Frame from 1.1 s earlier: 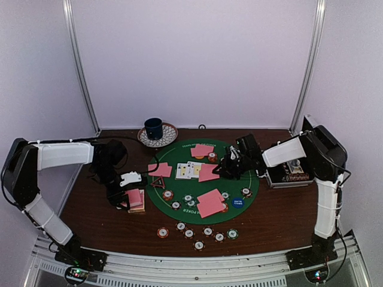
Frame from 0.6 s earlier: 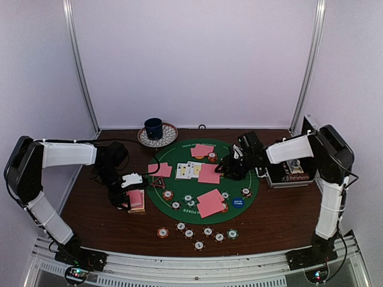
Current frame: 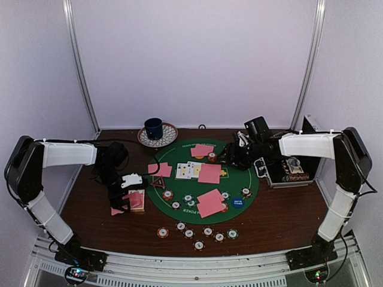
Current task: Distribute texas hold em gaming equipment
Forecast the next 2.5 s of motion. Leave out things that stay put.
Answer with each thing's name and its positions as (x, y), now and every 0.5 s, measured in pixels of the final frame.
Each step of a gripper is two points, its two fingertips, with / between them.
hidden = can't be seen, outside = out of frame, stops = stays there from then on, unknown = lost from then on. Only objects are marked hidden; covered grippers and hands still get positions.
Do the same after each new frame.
deck of pink-backed cards: (126, 203) (117, 205) (114, 206) stops
robot's left gripper: (127, 195)/(129, 211) (125, 195)/(128, 212) (118, 154)/(126, 170) (94, 163)/(109, 167) (95, 156)/(111, 157) (98, 168)/(116, 171)
robot's right gripper: (217, 159)/(227, 165) (218, 155)/(231, 163) (235, 155)/(254, 158) (284, 159)/(306, 159) (296, 159)/(317, 163) (287, 156)/(308, 158)

